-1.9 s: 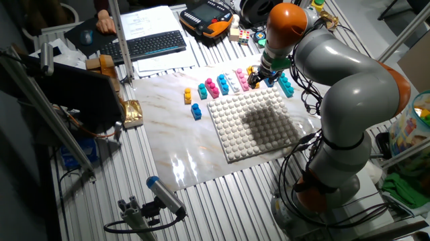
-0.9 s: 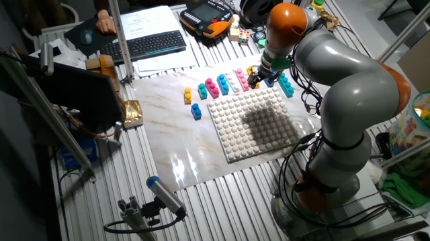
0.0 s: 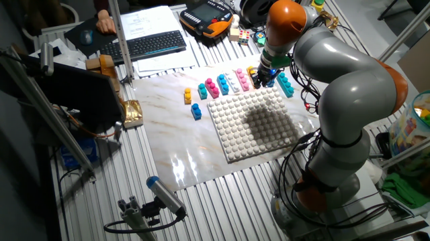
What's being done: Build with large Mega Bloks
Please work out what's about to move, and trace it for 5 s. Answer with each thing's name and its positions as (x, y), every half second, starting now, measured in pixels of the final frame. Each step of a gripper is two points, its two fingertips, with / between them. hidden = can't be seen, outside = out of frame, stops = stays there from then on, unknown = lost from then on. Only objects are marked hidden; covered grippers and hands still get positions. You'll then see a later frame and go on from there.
robot gripper: (257, 88)/(264, 77) (259, 88)/(259, 77) (259, 88)/(255, 78) (257, 88)/(253, 78) (257, 88)/(253, 78) (257, 88)/(253, 78) (257, 88)/(253, 78) (259, 88)/(257, 78) (261, 88)/(260, 78) (261, 87)/(263, 78) (262, 86)/(267, 79)

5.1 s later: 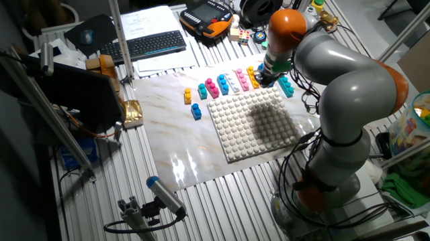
robot gripper: (262, 86)/(267, 79) (271, 84)/(278, 79) (278, 84)/(286, 81) (282, 85)/(289, 81) (282, 85)/(290, 82) (282, 86)/(290, 82) (282, 85)/(290, 82) (282, 86)/(290, 83) stops

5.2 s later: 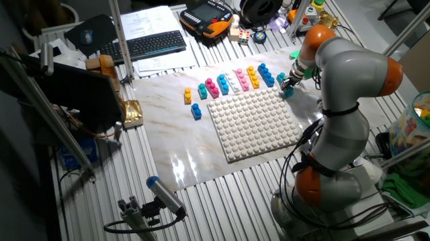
long teal block: (286, 85) (284, 85) (284, 86) (284, 86) (284, 86) (285, 83) (284, 85) (281, 91) (280, 94) stops
robot gripper: (283, 89)/(290, 86) (282, 89)/(288, 86) (282, 89)/(287, 86) (282, 89)/(287, 86) (282, 89)/(287, 86) (283, 86)/(288, 83) (282, 87)/(287, 84) (279, 94)/(285, 91) (278, 96)/(284, 94) stops

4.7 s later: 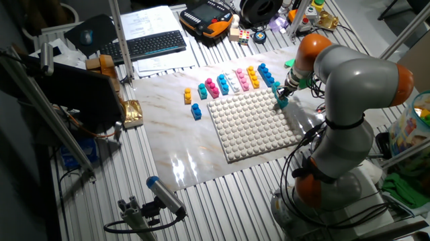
robot gripper: (277, 98)/(283, 95) (277, 98)/(282, 96) (277, 98)/(282, 96) (277, 98)/(282, 96) (275, 98)/(283, 95) (273, 88)/(281, 85) (270, 82)/(279, 80) (268, 82)/(277, 79) (267, 81)/(276, 78) (265, 78)/(274, 75) (264, 77)/(273, 75)

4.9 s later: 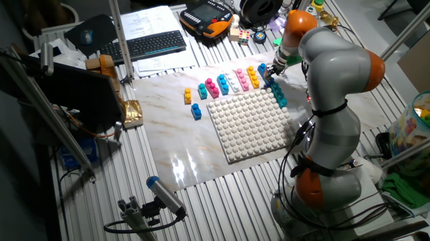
long dark blue block: (266, 76) (266, 76) (266, 76) (265, 76) (265, 74) (265, 72) (266, 75) (267, 80) (268, 81) (268, 82) (269, 89)
robot gripper: (264, 77)/(273, 74) (263, 78)/(272, 76) (264, 78)/(271, 75) (264, 78)/(270, 75) (264, 76)/(269, 74) (263, 74)/(268, 71) (264, 77)/(269, 75) (265, 82)/(271, 79) (266, 84)/(271, 81) (266, 84)/(271, 82) (267, 92)/(272, 89)

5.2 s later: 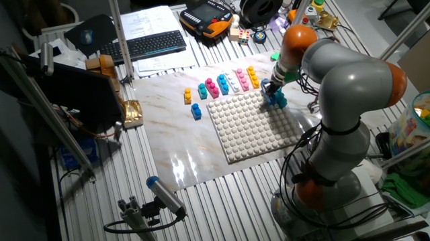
robot gripper: (267, 94)/(272, 92) (266, 97)/(272, 95) (266, 99)/(271, 97) (266, 100)/(271, 97) (266, 101)/(271, 98) (265, 101)/(271, 98) (265, 101)/(271, 98) (264, 101)/(272, 98) (262, 93)/(271, 90) (259, 86)/(268, 84) (257, 84)/(266, 81)

